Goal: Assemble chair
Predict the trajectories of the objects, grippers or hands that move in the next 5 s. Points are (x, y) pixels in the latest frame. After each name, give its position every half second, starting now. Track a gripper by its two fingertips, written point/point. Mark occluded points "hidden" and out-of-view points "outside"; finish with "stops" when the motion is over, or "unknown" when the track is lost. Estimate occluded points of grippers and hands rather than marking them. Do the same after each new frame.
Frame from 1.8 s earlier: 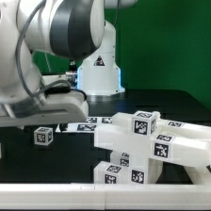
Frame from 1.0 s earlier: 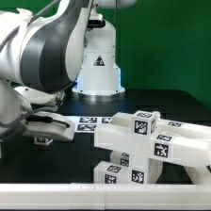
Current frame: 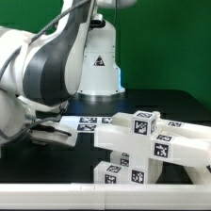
white cube nut with tags: (42, 136) (45, 102) (49, 92) (61, 62) (81, 67) (104, 73) (125, 78) (144, 82) (155, 92) (156, 96) (156, 103)
gripper: (35, 135)/(47, 137) (39, 104)/(52, 104) (40, 95)/(54, 96) (53, 63)/(69, 62) (74, 67)/(90, 67) (104, 76)/(121, 76) (129, 77)/(147, 77) (133, 79)/(151, 79) (146, 91)/(163, 91) (147, 95)/(164, 95) (147, 101)/(164, 102)

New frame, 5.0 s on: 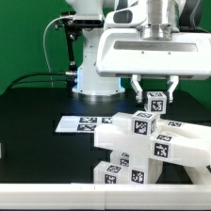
white cube nut with tags: (156, 103) (156, 103) (156, 104) (157, 107) (154, 106) (154, 106) (154, 106) (154, 106) (154, 106) (158, 106) (157, 106)
gripper: (147, 101)/(164, 102) (149, 102)/(165, 102) (148, 102)/(164, 103) (148, 106)/(164, 106) (148, 106)/(164, 107) (137, 105)/(174, 107) (140, 99)/(177, 100) (141, 96)/(180, 96) (139, 104)/(177, 104) (150, 104)/(167, 105) (148, 104)/(164, 105)

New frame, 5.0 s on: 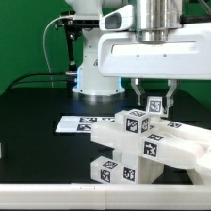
gripper: (148, 104)/(164, 105) (146, 105)/(158, 106) (143, 105)/(160, 107) (139, 101)/(176, 101) (137, 103)/(176, 102) (139, 107)/(171, 105) (148, 106)/(163, 106) (148, 106)/(165, 106) (149, 105)/(166, 107) (151, 105)/(166, 107) (138, 103)/(176, 105)

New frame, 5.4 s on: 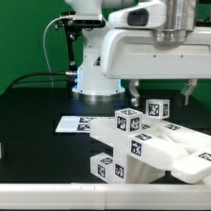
white cube nut with tags: (158, 109) (158, 109) (161, 109) (160, 109) (160, 109) (160, 109) (160, 109) (159, 110) (157, 110) (157, 110) (163, 110)
gripper: (143, 105)/(178, 104) (149, 106)/(175, 104) (154, 105)/(170, 105) (154, 105)/(170, 106) (156, 105)/(172, 107) (144, 105)/(181, 108) (138, 108)/(177, 107) (144, 110)/(168, 109) (148, 109)/(165, 110) (149, 109)/(165, 111) (153, 108)/(167, 111)

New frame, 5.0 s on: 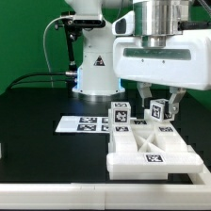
white cube nut with tags: (163, 110) (163, 110) (163, 111) (165, 111) (165, 111) (166, 112) (166, 112) (167, 112) (169, 112) (170, 112) (174, 112)
white chair assembly: (149, 145) (149, 145) (149, 145) (149, 145) (142, 145) (137, 144) (137, 144) (137, 144) (138, 144) (140, 144) (149, 145)
gripper: (153, 108)/(167, 111) (145, 107)/(183, 110) (145, 109)/(183, 109) (152, 109)/(176, 109) (158, 109)/(174, 111) (161, 110)/(176, 111) (149, 109)/(188, 110) (152, 112)/(185, 110) (161, 112)/(177, 111) (161, 111)/(178, 113) (170, 111)/(183, 113)

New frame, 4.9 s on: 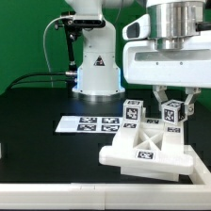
white cube nut with tags: (174, 112) (174, 112) (175, 112) (175, 112) (174, 113) (179, 114) (179, 114) (180, 114) (180, 114) (179, 114) (186, 115)
white chair assembly: (149, 145) (148, 145) (149, 145) (149, 145) (149, 145) (159, 146) (160, 147) (160, 146) (160, 146) (159, 146) (170, 147)
gripper: (169, 111)/(184, 113) (164, 111)/(188, 114) (157, 113)/(196, 114) (159, 113)/(190, 112) (166, 112)/(183, 113) (175, 112)/(187, 115) (176, 112)/(188, 116) (162, 111)/(198, 115) (159, 111)/(200, 113) (171, 112)/(188, 113) (179, 111)/(191, 114)

